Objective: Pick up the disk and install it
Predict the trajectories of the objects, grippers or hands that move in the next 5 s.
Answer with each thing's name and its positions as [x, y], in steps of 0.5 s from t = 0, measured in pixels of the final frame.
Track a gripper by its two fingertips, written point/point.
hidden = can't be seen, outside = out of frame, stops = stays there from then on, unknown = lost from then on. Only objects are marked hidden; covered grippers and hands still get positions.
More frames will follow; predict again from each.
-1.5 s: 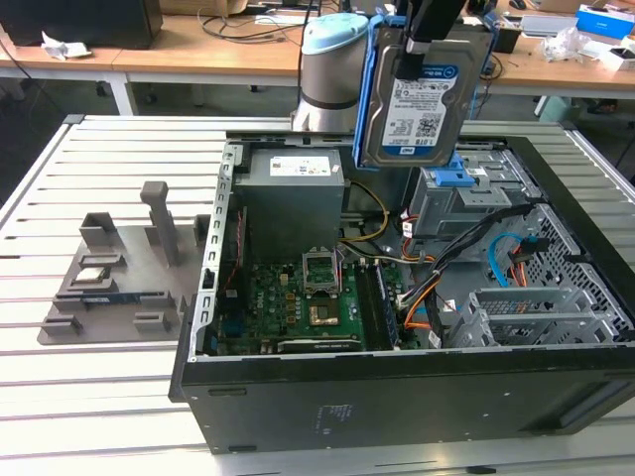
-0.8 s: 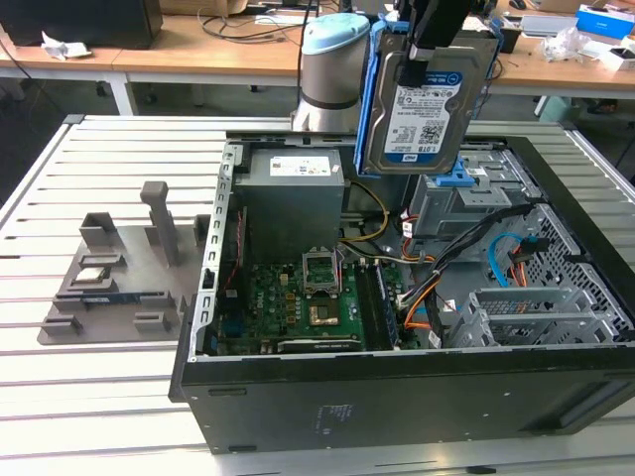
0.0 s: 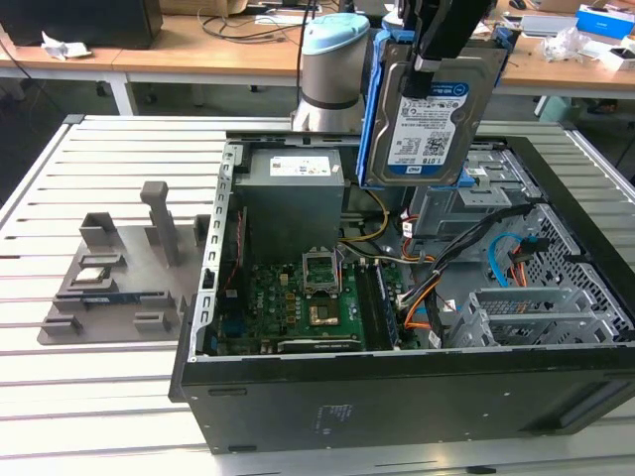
hard disk in blue caddy: [430, 115] [433, 122] [437, 128] [440, 135] [444, 141] [449, 152] [455, 163] [462, 176] [470, 190] [477, 205] [484, 220]
black Robotiq gripper: [416, 96]/[413, 85] [419, 103]/[416, 92] [422, 110]/[418, 99] [425, 117]/[421, 106] [428, 125]/[424, 113] [434, 137]/[429, 124] [440, 151]/[435, 137] [446, 165]/[441, 151] [453, 181]/[448, 167] [461, 198]/[455, 183] [467, 214]/[460, 198]

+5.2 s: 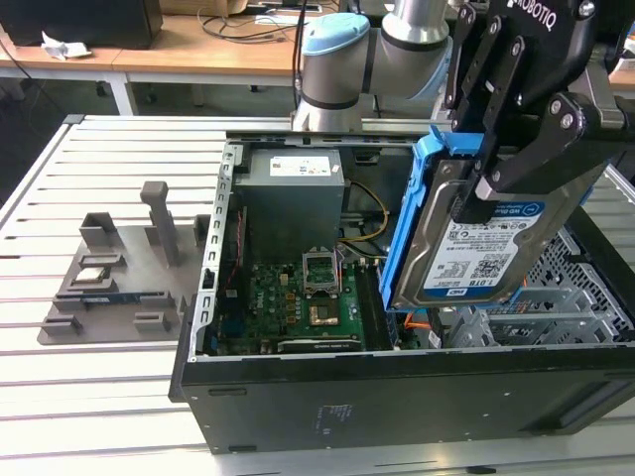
hard disk in blue caddy: [486, 226] [495, 227] [503, 228] [515, 229] [537, 225] [554, 218] [567, 219] [576, 220] [582, 226] [589, 228] [594, 228]
black Robotiq gripper: [469, 220]/[462, 203] [479, 222]/[471, 205] [488, 224]/[480, 207] [501, 224]/[493, 207] [526, 218]/[516, 202] [545, 211]/[535, 195] [560, 212]/[549, 197] [570, 213]/[559, 198] [577, 219]/[566, 204] [585, 221]/[574, 206] [592, 222]/[580, 207]

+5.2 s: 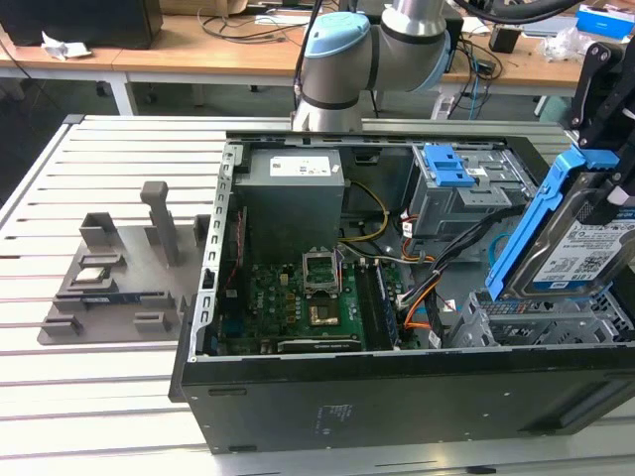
hard disk in blue caddy: [594, 228] [592, 232] [588, 237] [582, 243] [573, 255] [563, 266] [553, 278] [540, 295] [517, 324] [512, 329] [512, 329]
black Robotiq gripper: [592, 222]/[580, 207] [590, 226]/[578, 211] [585, 231]/[574, 216] [578, 238]/[568, 223] [569, 250]/[559, 236] [559, 262]/[549, 248] [549, 274]/[540, 261] [546, 280]/[534, 263] [547, 282]/[527, 254] [543, 276]/[530, 257] [539, 270]/[533, 262]

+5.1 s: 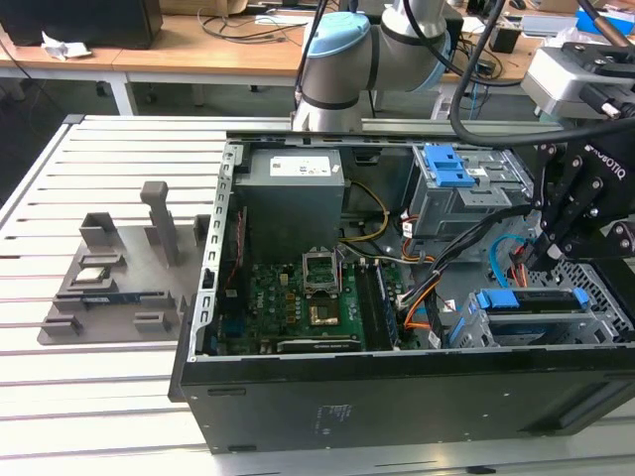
black Robotiq gripper: [539, 269]/[534, 263] [553, 266]/[548, 260] [558, 262]/[554, 257] [550, 257]/[546, 251] [542, 251]/[538, 245] [536, 246]/[532, 240] [538, 249]/[530, 238] [540, 252]/[529, 236] [538, 255]/[527, 240] [536, 256]/[528, 243] [534, 254]/[529, 246]

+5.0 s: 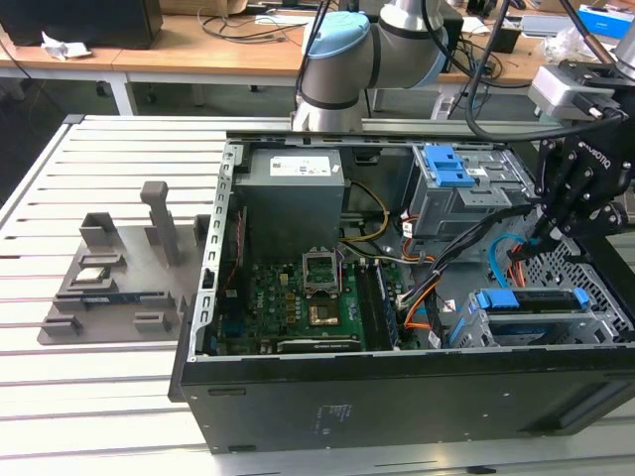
black power connector with red and orange wires: [520, 254] [528, 263] [536, 271] [544, 280] [552, 289] stops
black Robotiq gripper: [534, 254]/[529, 246] [539, 263]/[534, 255] [544, 272]/[539, 265] [549, 281]/[544, 274] [555, 291]/[550, 284] [558, 292]/[553, 285] [560, 292]/[555, 285] [563, 291]/[558, 284] [565, 291]/[560, 284] [568, 283]/[563, 276] [571, 273]/[567, 266]

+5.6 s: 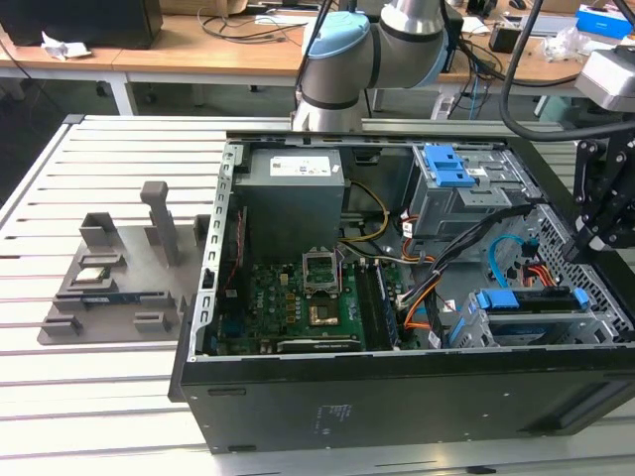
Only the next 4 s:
black Robotiq gripper: [575, 261]/[570, 254] [575, 261]/[570, 254] [578, 264]/[569, 251] [581, 267]/[565, 246] [576, 262]/[559, 238] [569, 257]/[553, 233] [561, 252]/[546, 230] [554, 247]/[540, 226] [546, 242]/[533, 223]

